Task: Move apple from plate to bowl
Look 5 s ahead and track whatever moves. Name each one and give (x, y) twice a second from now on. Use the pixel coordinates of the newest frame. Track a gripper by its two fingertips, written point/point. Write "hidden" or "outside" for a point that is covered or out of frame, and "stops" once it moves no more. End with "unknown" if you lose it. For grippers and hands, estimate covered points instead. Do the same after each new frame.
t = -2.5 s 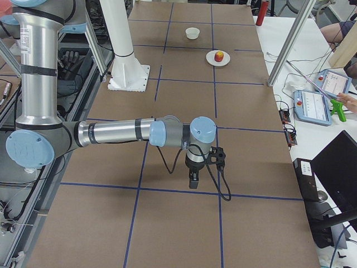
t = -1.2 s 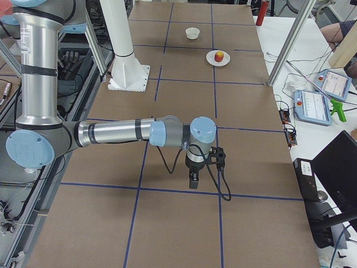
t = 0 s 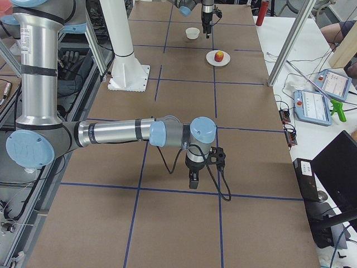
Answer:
red and yellow apple: (219, 56) (219, 56) (219, 56) (219, 56) (219, 56) (215, 51) (204, 33) (198, 28) (196, 28) (194, 29) (193, 31)
right gripper: (208, 38)/(204, 33) (216, 51)/(213, 46) (220, 55)/(216, 49) (221, 57)/(217, 52) (221, 59)/(218, 54) (217, 54)/(215, 50) (205, 37)/(203, 33) (199, 31)/(198, 27) (197, 32)/(195, 28) stops

